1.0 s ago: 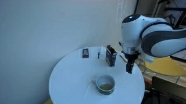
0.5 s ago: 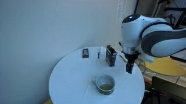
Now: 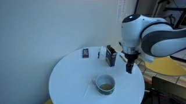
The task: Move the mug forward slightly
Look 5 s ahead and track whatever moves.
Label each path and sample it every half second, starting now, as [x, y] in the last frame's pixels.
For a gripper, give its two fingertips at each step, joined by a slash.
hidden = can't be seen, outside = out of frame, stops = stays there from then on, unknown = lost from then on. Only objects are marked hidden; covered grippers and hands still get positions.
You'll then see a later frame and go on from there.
green and white mug: [105, 84] [105, 84] [105, 84] [105, 84] [105, 84] [104, 84] [105, 84] [112, 83] [119, 82] [127, 81] [129, 82]
gripper: [132, 63]/[130, 73] [127, 61]/[122, 68] [121, 62]/[115, 68] [116, 66]/[111, 73] [111, 71]/[108, 80] [108, 76]/[106, 79] [106, 78]/[106, 79] [112, 78]/[111, 79] [120, 76]/[119, 77] [129, 75]/[129, 76] [131, 76]/[131, 77]

